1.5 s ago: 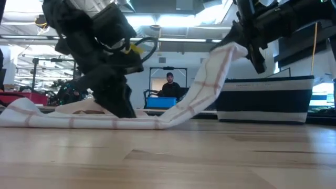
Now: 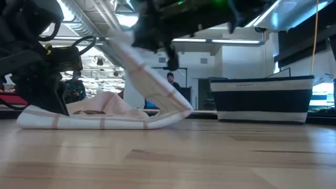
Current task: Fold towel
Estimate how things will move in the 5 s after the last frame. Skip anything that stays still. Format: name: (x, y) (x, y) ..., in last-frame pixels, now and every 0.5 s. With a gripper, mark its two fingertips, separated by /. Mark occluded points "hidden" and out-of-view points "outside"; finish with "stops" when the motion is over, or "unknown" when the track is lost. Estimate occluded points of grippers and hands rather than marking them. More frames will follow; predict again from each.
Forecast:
white towel with red checks: (123, 104) (110, 106) (97, 108) (89, 110) (82, 112) (81, 114) (84, 115) (98, 116) (118, 117) (138, 118) (161, 118)
robot's left gripper: (64, 126)/(61, 125) (61, 121)/(55, 120) (20, 126)/(11, 125) (21, 130)/(12, 129) (16, 128)/(5, 127) (26, 81)/(17, 73) (51, 115)/(47, 114) (55, 119)/(49, 119) (88, 93)/(86, 92) (85, 101)/(83, 102) (85, 101)/(83, 102)
robot's right gripper: (118, 36)/(119, 37) (90, 55)/(91, 56) (91, 59)/(92, 60) (63, 73)/(64, 74) (58, 71)/(66, 80) (57, 43)/(72, 59) (121, 110)/(130, 110) (142, 113)/(147, 113) (117, 79)/(125, 82) (163, 115)/(160, 114) (132, 61)/(140, 66)

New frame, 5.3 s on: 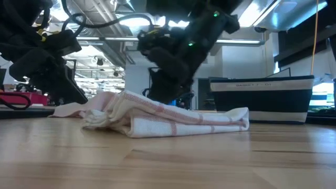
white towel with red checks: (164, 118) (232, 123) (276, 125) (293, 125) (302, 124) stops
white towel with beige checks: hidden hidden hidden hidden hidden hidden hidden (52, 89) (72, 86) (90, 85) (102, 87)
robot's left gripper: (85, 101)/(83, 102) (85, 102)/(83, 102) (85, 102)/(83, 102) (87, 100)/(85, 101) (99, 69)/(96, 65) outside outside (64, 47)/(64, 47) outside outside outside
robot's right gripper: (143, 107)/(149, 106) (272, 107)/(254, 104) (229, 94)/(222, 92) (305, 121)/(286, 114) (228, 47)/(226, 50) (185, 41)/(186, 48) (181, 42)/(182, 50) (166, 16)/(169, 20) outside (149, 22)/(152, 30) (198, 69)/(198, 71)

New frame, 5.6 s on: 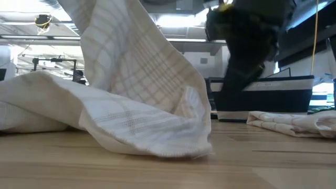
white towel with beige checks: (116, 89) (116, 89) (119, 89) (136, 81) (161, 66) (159, 51) (137, 52) (127, 61) (132, 74) (163, 85) (188, 93)
robot's right gripper: (219, 87)/(221, 94) (208, 112)/(213, 118) (196, 115)/(197, 117) (201, 64)/(201, 64) outside outside outside outside (251, 45)/(250, 44) (292, 68)/(292, 68) (307, 65)/(300, 59)

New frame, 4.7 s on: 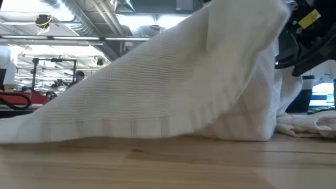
white towel with beige checks: (181, 89) (196, 98) (200, 100) (200, 100) (200, 100) (201, 101) (200, 112) (188, 107) (176, 105) (176, 112) (176, 112)
robot's left gripper: outside (90, 16)/(64, 5) (1, 59)/outside (8, 112)/outside (9, 124)/outside (8, 125)/(7, 126) (10, 125)/(10, 125) (14, 125)/(14, 125) (16, 125)/(15, 125) (21, 124)/(21, 124) (23, 124)/(23, 124)
robot's right gripper: (294, 70)/(293, 68) (306, 51)/(295, 47) outside/(240, 6) (224, 6)/(215, 14) outside outside (270, 34)/outside (206, 34)/(205, 32) (273, 63)/(273, 63) (300, 38)/(262, 40) (258, 74)/(238, 62)

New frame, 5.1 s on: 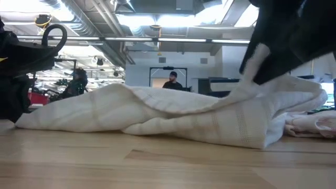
white towel with beige checks: (176, 112) (202, 92) (202, 73) (199, 56) (188, 50) (180, 45) (181, 45) (166, 45) (152, 45) (144, 45) (141, 45)
robot's left gripper: (23, 124)/(23, 124) (25, 93)/(25, 93) outside outside outside outside outside outside outside outside outside
robot's right gripper: (251, 70)/(240, 63) outside outside outside outside outside outside outside outside outside outside

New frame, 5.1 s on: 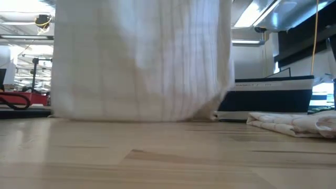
white towel with beige checks: (141, 45) (135, 56) (140, 58) (150, 75) (155, 100) (155, 117) (148, 122) (140, 122) (132, 120) (127, 120) (126, 120)
robot's left gripper: outside outside outside outside outside (30, 60)/(30, 60) (39, 82)/(39, 82) (48, 78)/(48, 78) (41, 101)/(41, 101) (14, 110)/(14, 114) (80, 81)/(79, 79)
robot's right gripper: outside outside outside outside outside (239, 80)/(239, 80) (218, 83)/(218, 83) (208, 89)/(208, 89) (200, 87)/(200, 87) (194, 91)/(196, 89) (222, 91)/(217, 92)

